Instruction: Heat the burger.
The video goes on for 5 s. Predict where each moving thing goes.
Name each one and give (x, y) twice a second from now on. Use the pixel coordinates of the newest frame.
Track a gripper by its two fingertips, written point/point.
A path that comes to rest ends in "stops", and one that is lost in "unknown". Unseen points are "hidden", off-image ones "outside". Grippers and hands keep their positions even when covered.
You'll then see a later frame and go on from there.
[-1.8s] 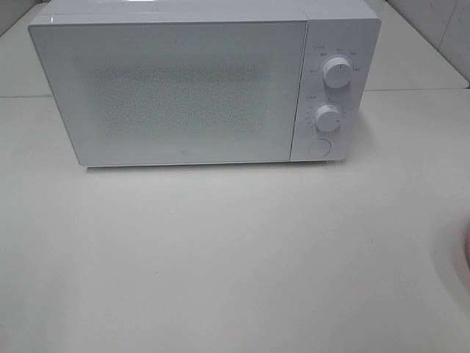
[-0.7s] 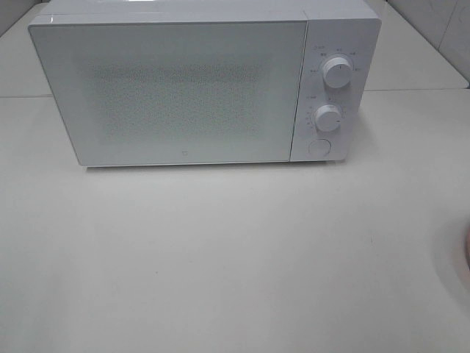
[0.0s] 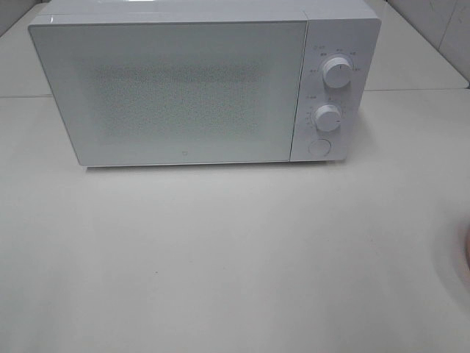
black robot gripper: outside outside outside (444, 85)/(448, 74) (419, 95)/(424, 83) (388, 111)/(393, 99) (358, 138)/(363, 127) (338, 152)/(345, 141) (340, 161)/(344, 154) (339, 155)/(341, 150) (326, 151)/(329, 146)

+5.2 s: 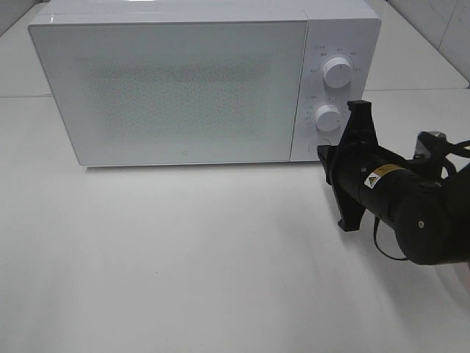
white microwave door: (175, 93) (175, 93) (175, 93) (175, 93) (175, 93) (175, 93) (175, 93) (152, 141) (117, 164) (107, 170) (106, 171)
black robot gripper: (318, 152)/(321, 147) (320, 146)/(322, 141) (324, 154)/(326, 150) (317, 152)/(319, 148) (316, 147)/(318, 143) (316, 146)/(318, 142) (311, 149)/(314, 144) (311, 149)/(314, 144) (311, 149)/(314, 144) (323, 140)/(326, 136) (327, 144)/(329, 139)

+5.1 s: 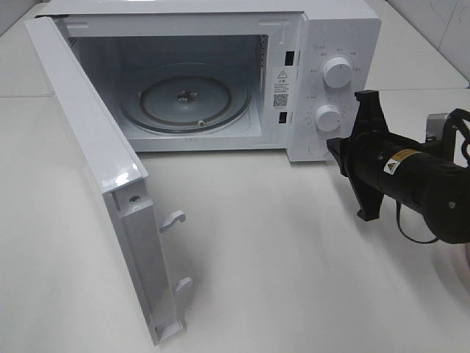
black robot gripper: (327, 145)/(329, 140) (337, 144)/(341, 136) (343, 137)/(349, 123) (361, 181)/(362, 170) (416, 221)/(413, 207) (431, 233)/(427, 204) (446, 245)/(441, 201) (443, 262)/(435, 218) (440, 272)/(427, 234) (453, 277)/(426, 247) (468, 273)/(431, 251)

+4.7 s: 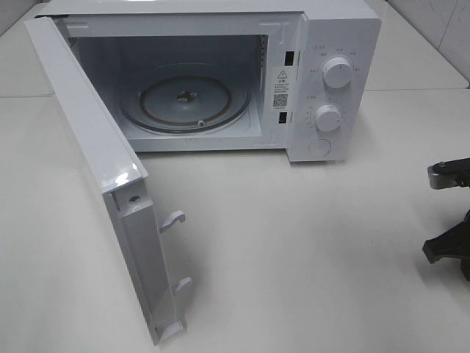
pink plate: hidden hidden hidden hidden hidden hidden hidden (466, 196) (442, 187) (400, 177) (362, 172)
burger: hidden hidden hidden hidden hidden hidden hidden (467, 160) (427, 153) (380, 143) (334, 143)
black robot gripper: (467, 277)/(430, 252) (469, 271)/(432, 250) (469, 263)/(433, 249) (465, 246)/(426, 249) outside outside outside (467, 191)/(466, 178) (454, 185)/(451, 170) (425, 162)/(426, 144) (389, 151)/(390, 134)

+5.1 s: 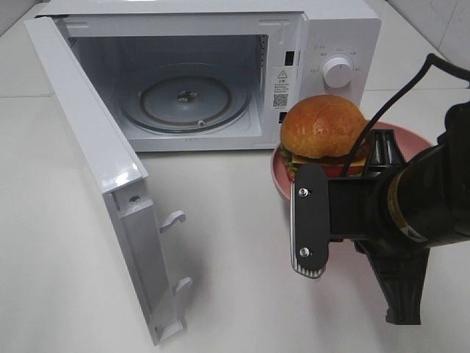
pink plate: (355, 171) (304, 166) (277, 163) (272, 165) (262, 162) (258, 152) (249, 153) (234, 150) (215, 151) (196, 135) (187, 126)
burger: (325, 143) (270, 142) (242, 140) (237, 142) (228, 138) (226, 127) (216, 131) (202, 130) (181, 132) (163, 116) (154, 107)
black robot gripper: (382, 150)/(382, 133) (335, 147)/(333, 131) (315, 142)/(312, 126) (314, 140)/(311, 124) (312, 134)/(309, 118) (313, 124)/(310, 109) (303, 129)/(300, 113) (285, 126)/(282, 111) (258, 125)/(254, 110) (233, 109)/(229, 95) (220, 100)/(216, 86)

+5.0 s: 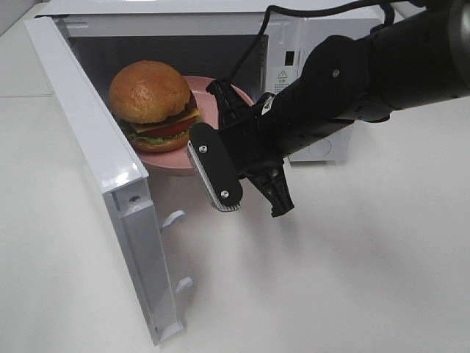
pink plate: (187, 126) (178, 124) (175, 104) (176, 101) (178, 99) (180, 99) (183, 102) stops
burger: (154, 107) (145, 106) (148, 85) (151, 82) (154, 79) (157, 78) (159, 82) stops
black robot gripper: (220, 100)/(216, 86) (207, 99)/(203, 86) (206, 82)/(203, 69) (205, 79)/(202, 66) (205, 76)/(202, 62) (204, 75)/(202, 61) (205, 78)/(203, 64) (207, 84)/(204, 63) (210, 97)/(209, 55) (219, 122)/(224, 48) (226, 142)/(236, 43)

